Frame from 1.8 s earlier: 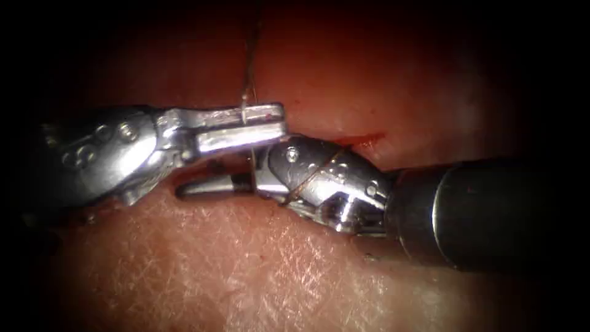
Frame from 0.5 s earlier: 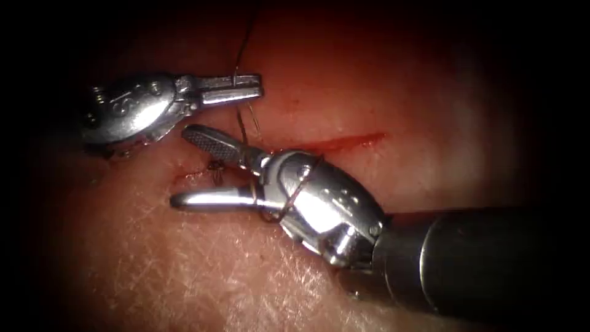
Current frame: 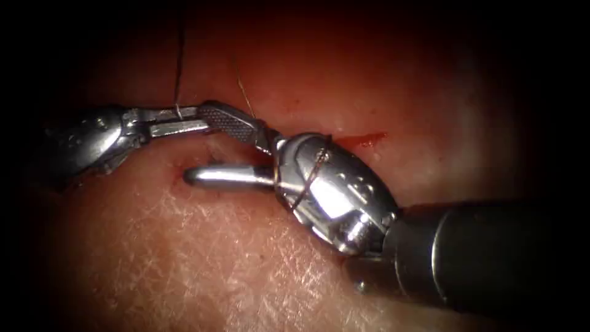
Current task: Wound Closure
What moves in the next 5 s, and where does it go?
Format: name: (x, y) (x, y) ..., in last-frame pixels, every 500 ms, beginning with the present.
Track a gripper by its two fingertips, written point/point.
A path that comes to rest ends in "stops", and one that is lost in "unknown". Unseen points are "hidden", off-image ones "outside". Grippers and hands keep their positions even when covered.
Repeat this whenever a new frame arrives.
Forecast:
brown suture thread: (260, 134) (254, 129) (263, 127) (263, 120) (261, 120) (259, 120) (258, 122) (258, 130) (261, 134) (266, 134) (268, 135)
left gripper: (211, 111)/(214, 124) (209, 143)/(211, 157) (244, 167)/(246, 180) (253, 147)/(255, 160) (235, 119)/(237, 132) (218, 91)/(219, 104) (204, 68)/(205, 81) outside outside outside outside
right gripper: (185, 175)/(200, 109) (224, 146)/(242, 86) (214, 127)/(242, 78) (216, 112)/(250, 74) (220, 113)/(244, 85) (224, 114)/(239, 96) (229, 120)/(236, 111) (237, 149)/(245, 140) (250, 182)/(258, 173) (265, 219)/(275, 209) (263, 237)/(274, 227)

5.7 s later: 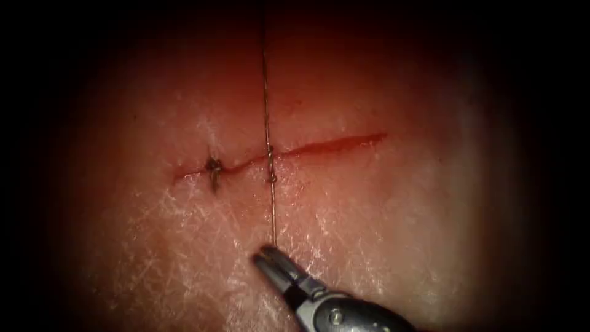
brown suture thread: (268, 138) (272, 148) (277, 159) (277, 156) (275, 137) (272, 127) (267, 131) (264, 135) (269, 138) (272, 142) (272, 148)
left gripper: outside outside outside outside outside outside outside (206, 108)/(210, 121) (226, 100)/(229, 113) (240, 96)/(242, 109) (242, 99)/(243, 112)
right gripper: (254, 256)/(265, 247) (252, 279)/(262, 269) (250, 305)/(258, 296) (256, 239)/(279, 203) (240, 166)/(264, 125) (229, 132)/(244, 99) (226, 124)/(234, 93) (226, 118)/(227, 89) (239, 136)/(229, 105) (254, 162)/(235, 133) (276, 206)/(252, 187)

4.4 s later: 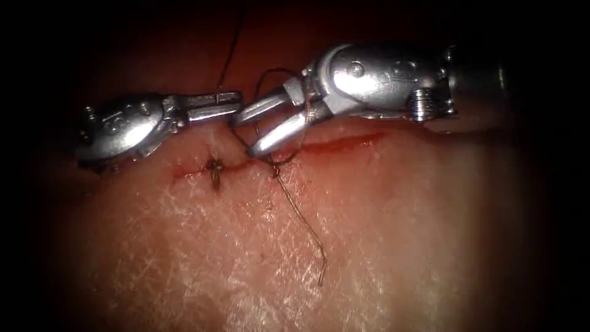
brown suture thread: (272, 140) (272, 147) (273, 154) (275, 162) (275, 167) (268, 165) (261, 162) (242, 179) (222, 207) (227, 220) (233, 213)
left gripper: (240, 96)/(242, 109) (241, 98)/(243, 111) (243, 102)/(245, 114) (243, 120)/(245, 132) (238, 141)/(240, 155) (228, 146)/(230, 160) (218, 150)/(220, 164) (210, 219)/(212, 234) (206, 308)/(206, 324) outside outside
right gripper: (250, 153)/(231, 122) (272, 197)/(249, 176) (294, 238)/(266, 226) (324, 257)/(293, 248) (349, 263)/(317, 256) (332, 243)/(310, 237) (315, 223)/(303, 219) (283, 184)/(274, 178) (245, 140)/(236, 131) (233, 123)/(227, 114) (237, 117)/(230, 107)

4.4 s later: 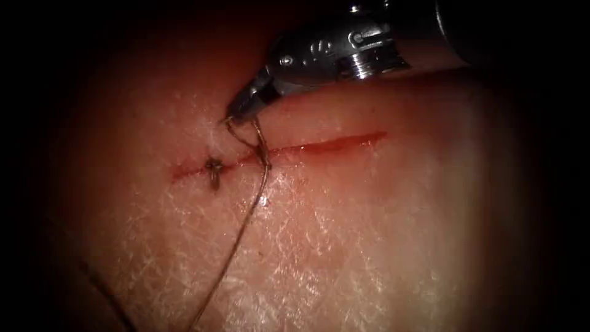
brown suture thread: (226, 221) (232, 215) (238, 208) (243, 203) (244, 203) (265, 203) (271, 204) (273, 206) (274, 207) (266, 205) (258, 203)
right gripper: (232, 124)/(227, 115) (236, 118)/(230, 108) (240, 111)/(233, 101) (243, 106)/(235, 95) (243, 103)/(237, 93) (240, 105)/(235, 94) (237, 110)/(234, 99) (234, 117)/(234, 105) (232, 123)/(234, 110) (252, 113)/(254, 99) (254, 108)/(256, 94)

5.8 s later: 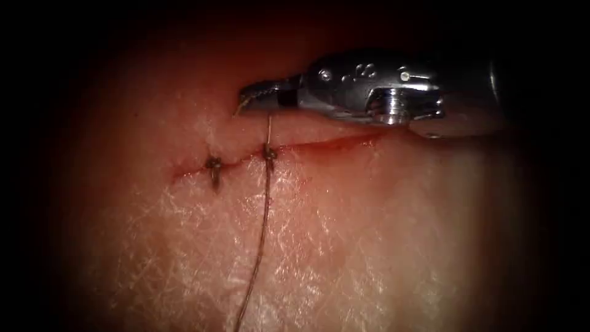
brown suture thread: (261, 203) (254, 216) (249, 199) (251, 175) (246, 161) (243, 138) (264, 145) (275, 145) (279, 140) (281, 138) (274, 144)
left gripper: outside (143, 256)/(145, 283) (189, 162)/(192, 189) (234, 46)/(238, 65) (241, 78)/(243, 93) (202, 125)/(204, 139) (224, 150)/(226, 164) (235, 155)/(238, 168) (240, 147)/(243, 160) (242, 144)/(244, 157) (221, 113)/(223, 127)
right gripper: (239, 107)/(241, 93) (289, 148)/(298, 102) (247, 186)/(260, 125) (164, 218)/(175, 150) (126, 223)/(146, 150) (177, 184)/(207, 113) (209, 151)/(245, 95) (227, 129)/(267, 83) (236, 114)/(278, 73) (247, 97)/(271, 75) (242, 112)/(254, 101)

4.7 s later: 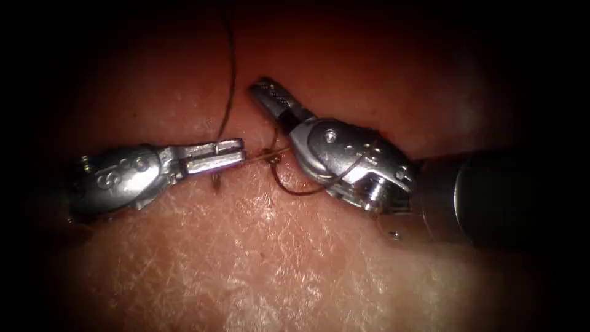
brown suture thread: (281, 138) (269, 148) (264, 143) (265, 132) (268, 125) (271, 124) (272, 135) (270, 139) (268, 143) stops
left gripper: (242, 144)/(243, 158) (207, 92)/(209, 106) outside outside outside outside outside outside outside outside outside
right gripper: (252, 89)/(263, 79) (236, 126)/(248, 115) (262, 196)/(272, 185) (266, 217)/(276, 207) (263, 244)/(273, 234) (261, 285)/(273, 265) (265, 267)/(293, 225) (264, 152)/(312, 106) (228, 107)/(270, 69) (209, 116)/(248, 77) (189, 125)/(226, 86)

